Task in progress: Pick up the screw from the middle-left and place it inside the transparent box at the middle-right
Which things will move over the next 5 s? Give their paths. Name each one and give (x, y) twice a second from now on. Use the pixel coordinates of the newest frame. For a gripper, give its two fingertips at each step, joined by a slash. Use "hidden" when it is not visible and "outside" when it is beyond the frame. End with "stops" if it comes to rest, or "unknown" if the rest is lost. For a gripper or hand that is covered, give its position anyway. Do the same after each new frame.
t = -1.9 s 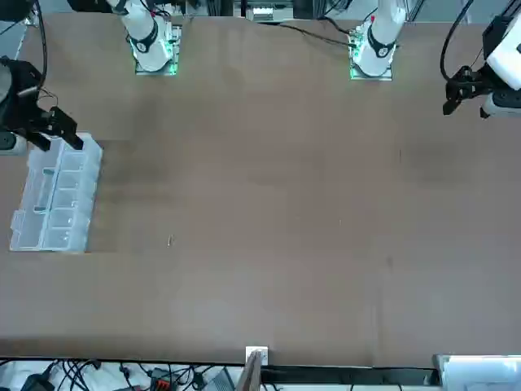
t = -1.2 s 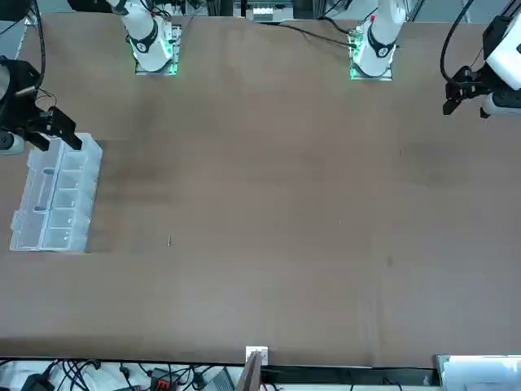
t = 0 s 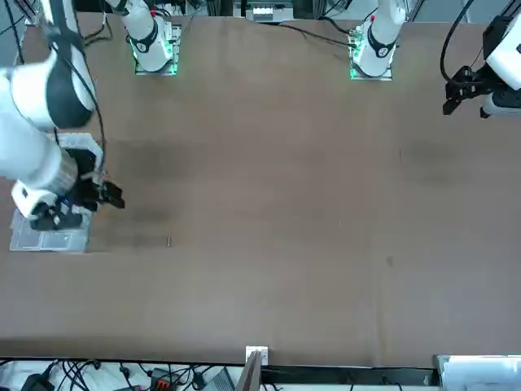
left gripper: (122, 207)/(94, 209) (149, 226)/(124, 227) (160, 242)/(137, 243) (166, 251)/(144, 251) (173, 257)/(152, 257) (177, 254)/(159, 253) (177, 250)/(163, 249) (177, 247)/(166, 247) stops

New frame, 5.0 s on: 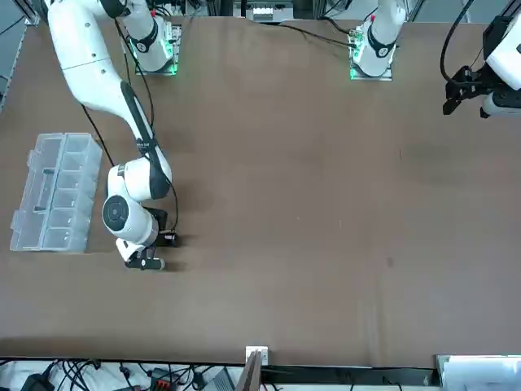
left gripper: (176, 246)/(167, 246) (176, 246)/(167, 246) (176, 245)/(168, 245) (176, 245)/(168, 245) (175, 245)/(168, 245) (175, 245)/(169, 245) (174, 245)/(170, 245) (174, 245)/(171, 245) (174, 245)/(171, 245) (155, 241)/(152, 241) (114, 225)/(110, 225)

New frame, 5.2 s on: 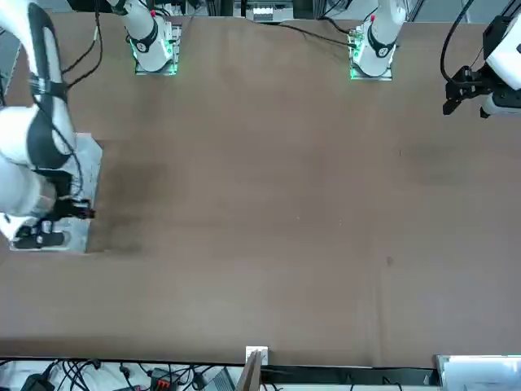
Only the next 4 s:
left gripper: (93, 217)/(90, 218) (66, 205)/(63, 207) (65, 208)/(62, 210) (67, 209)/(59, 212) (71, 208)/(53, 213) (58, 209)/(32, 217) (52, 185)/(22, 192) (47, 162)/(12, 167) (44, 150)/(7, 155)

